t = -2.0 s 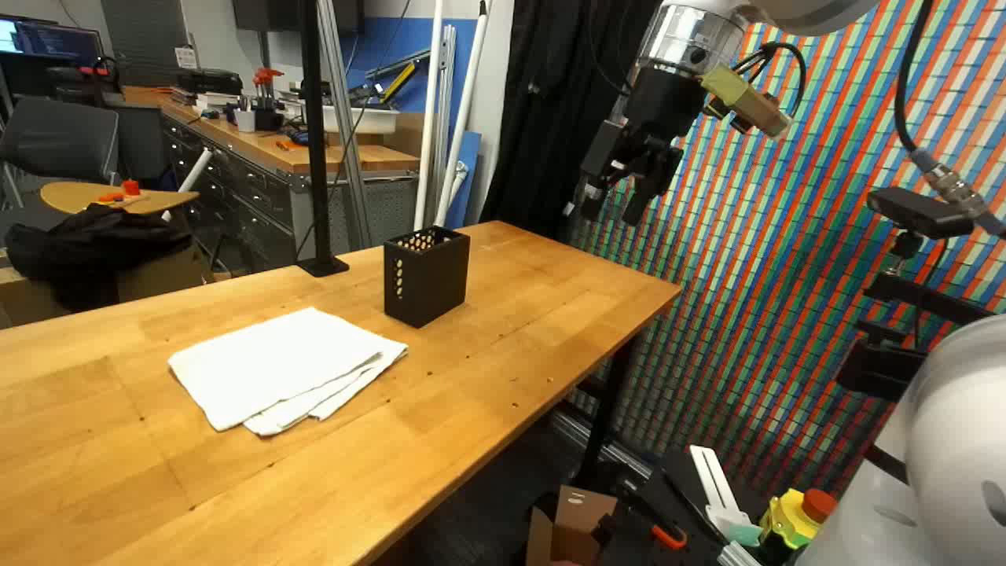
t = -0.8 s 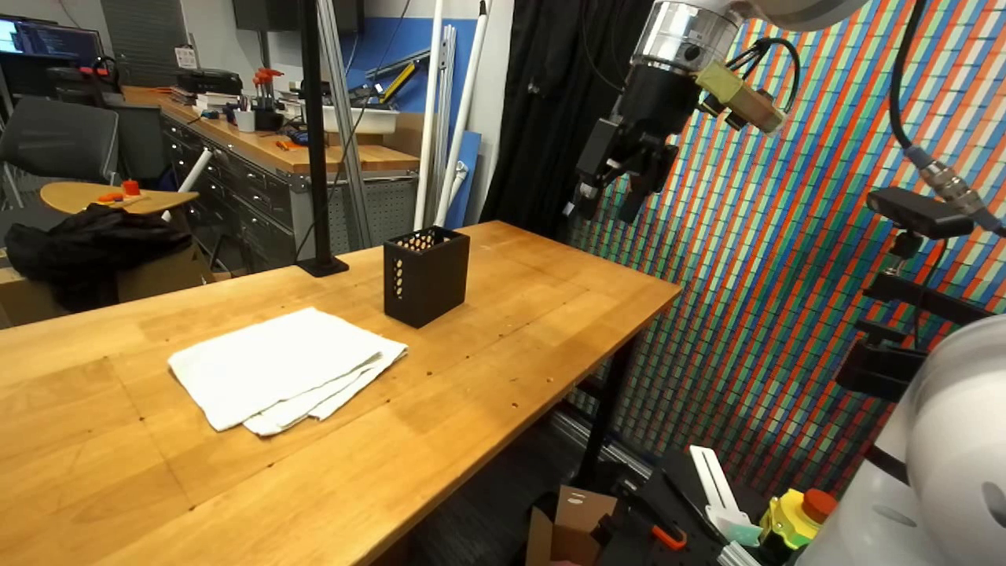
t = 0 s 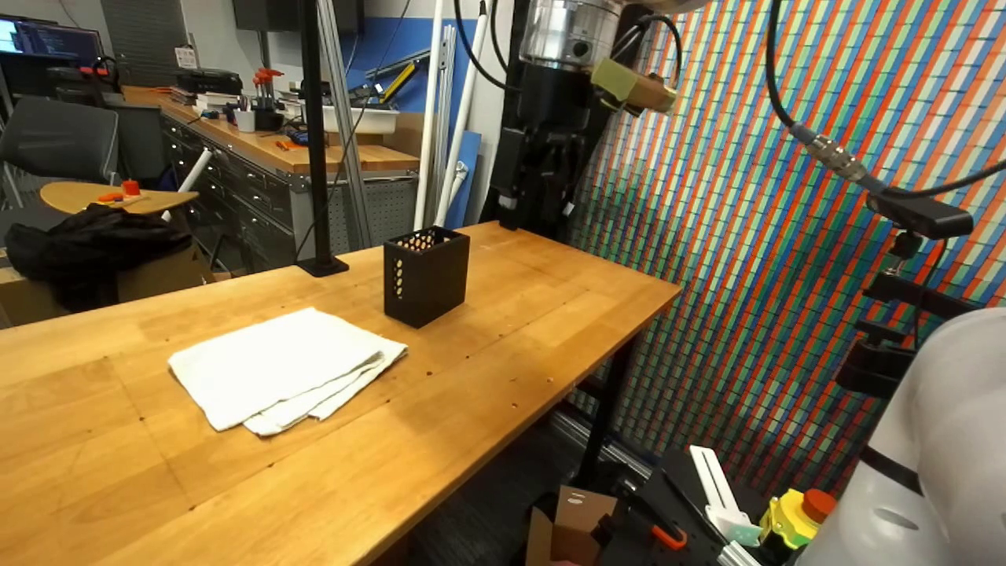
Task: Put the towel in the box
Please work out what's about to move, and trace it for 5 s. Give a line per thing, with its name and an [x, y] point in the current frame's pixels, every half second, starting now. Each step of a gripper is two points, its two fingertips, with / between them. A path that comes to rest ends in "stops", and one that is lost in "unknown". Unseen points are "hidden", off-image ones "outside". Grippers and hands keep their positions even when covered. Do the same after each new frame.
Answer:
white towel: [284, 369] [284, 369] [284, 369] [284, 369] [284, 369] [284, 369] [285, 369] [286, 368] [289, 365] [295, 357] [311, 324]
gripper: [548, 218]/[511, 228] [477, 201]/[442, 221] [419, 173]/[385, 194] [365, 168]/[329, 187] [328, 194]/[288, 214] [319, 242]/[277, 264] [298, 300]/[249, 330] [318, 333]/[274, 364] [317, 342]/[290, 361] [310, 345]/[302, 351] [319, 302]/[312, 307]

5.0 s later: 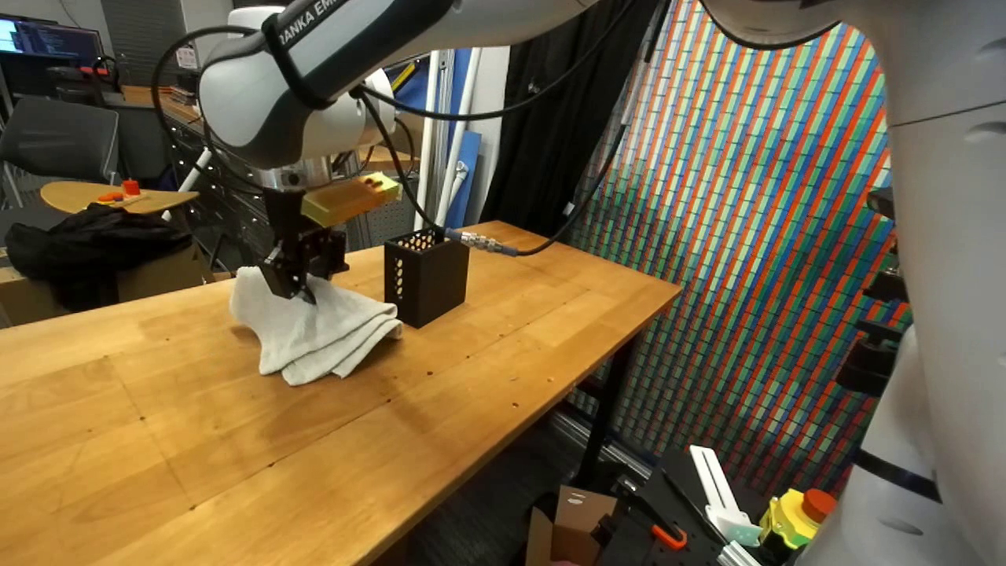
white towel: [311, 324] [350, 249] [399, 184] [439, 163] [444, 173] [439, 187] [432, 207] [424, 227] [423, 233] [422, 239] [421, 244]
gripper: [319, 302]/[312, 307] [354, 227]/[346, 231] [403, 159]/[396, 161] [452, 141]/[446, 143] [453, 154]/[447, 155] [450, 171]/[444, 173] [438, 194]/[432, 196] [432, 220]/[427, 222] [420, 240]/[415, 241] [426, 246]/[420, 247] [428, 251]/[423, 252]

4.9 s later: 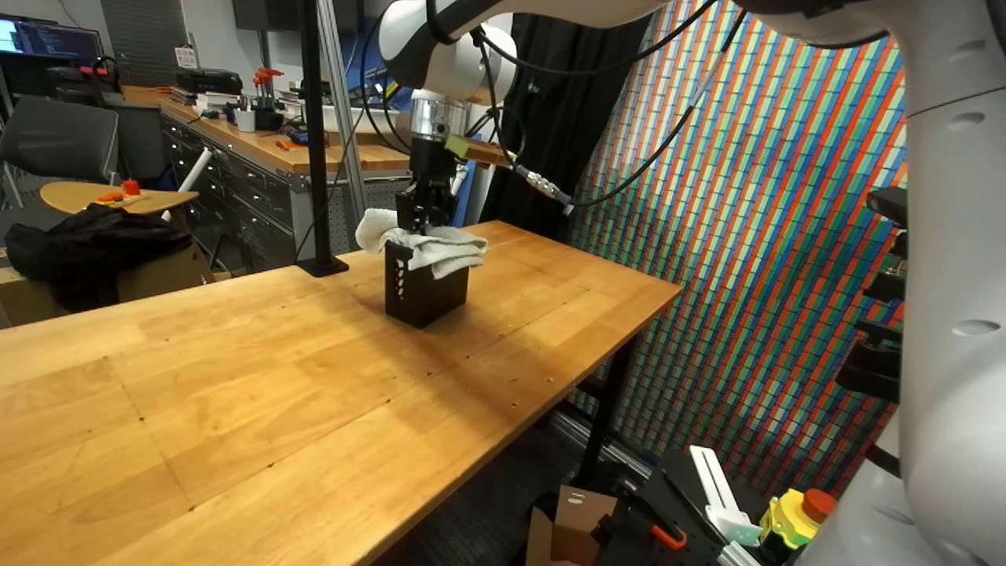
gripper: [428, 251]/[423, 252] [430, 256]/[424, 257] [432, 261]/[426, 261] [438, 254]/[422, 255] [444, 228]/[414, 231] [443, 200]/[422, 207] [434, 197]/[429, 199] [434, 222]/[434, 222] [435, 239]/[434, 239] [440, 265]/[440, 265] [448, 265]/[448, 265]

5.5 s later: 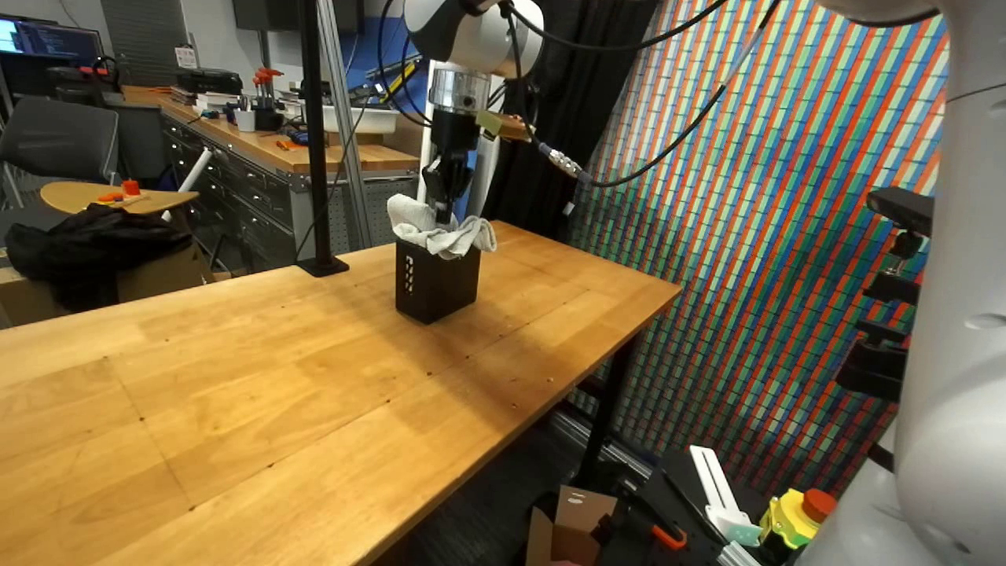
white towel: [440, 237] [440, 237] [440, 237] [440, 237] [440, 237] [440, 237] [441, 237] [442, 239] [445, 243] [448, 250] [451, 261]
gripper: [445, 224]/[445, 224] [444, 191]/[444, 191] [429, 180]/[418, 185] [426, 173]/[404, 185] [423, 181]/[402, 193] [420, 196]/[408, 204] [418, 203]/[417, 204] [435, 218]/[434, 219] [442, 235]/[441, 236] [452, 242]/[452, 242] [455, 270]/[455, 270]

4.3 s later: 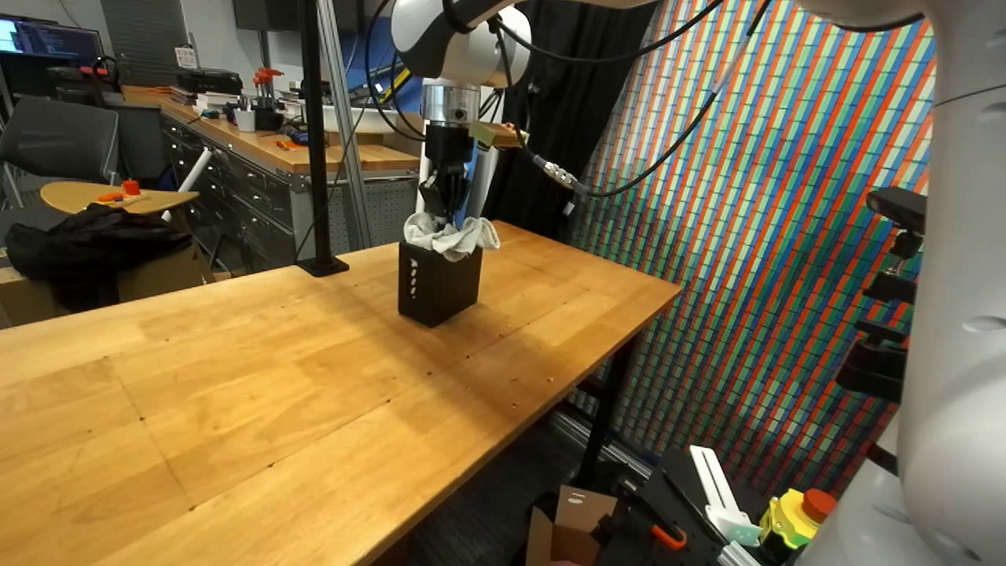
white towel: [446, 245] [449, 256] [454, 266] stops
gripper: [447, 237]/[446, 237] [455, 254]/[455, 255] [454, 277]/[454, 277] [451, 265]/[449, 266] [456, 225]/[438, 230] [460, 220]/[440, 228] [461, 232]/[458, 233] [463, 230]/[462, 230] [463, 232]/[463, 232] [461, 239]/[460, 239] [460, 255]/[459, 255]

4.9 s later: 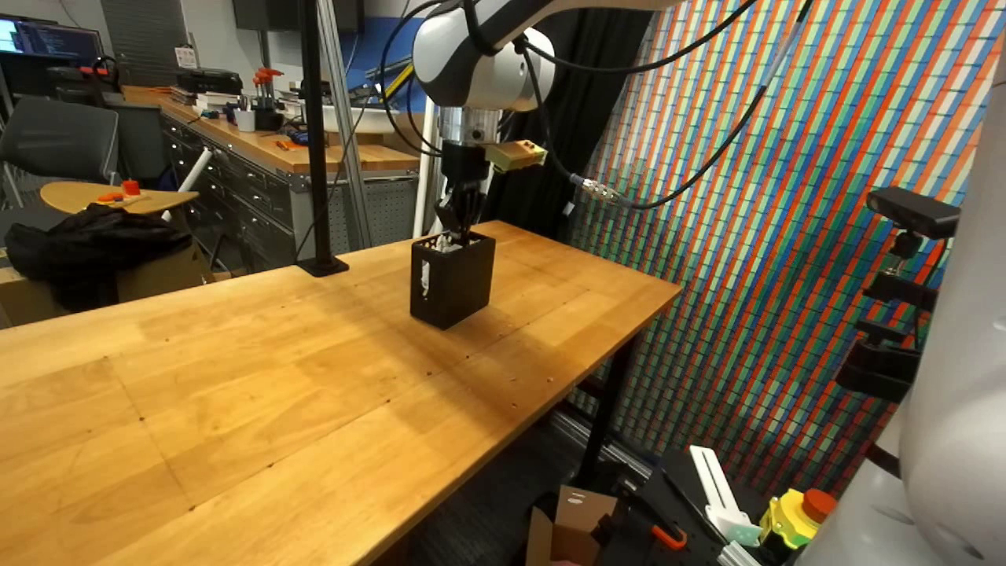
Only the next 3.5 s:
gripper: [460, 251]/[459, 251] [459, 265]/[459, 265] [462, 279]/[462, 279] [463, 280]/[462, 280] [463, 263]/[463, 263] [462, 223]/[462, 224] [474, 194]/[474, 194] [483, 192]/[479, 193]

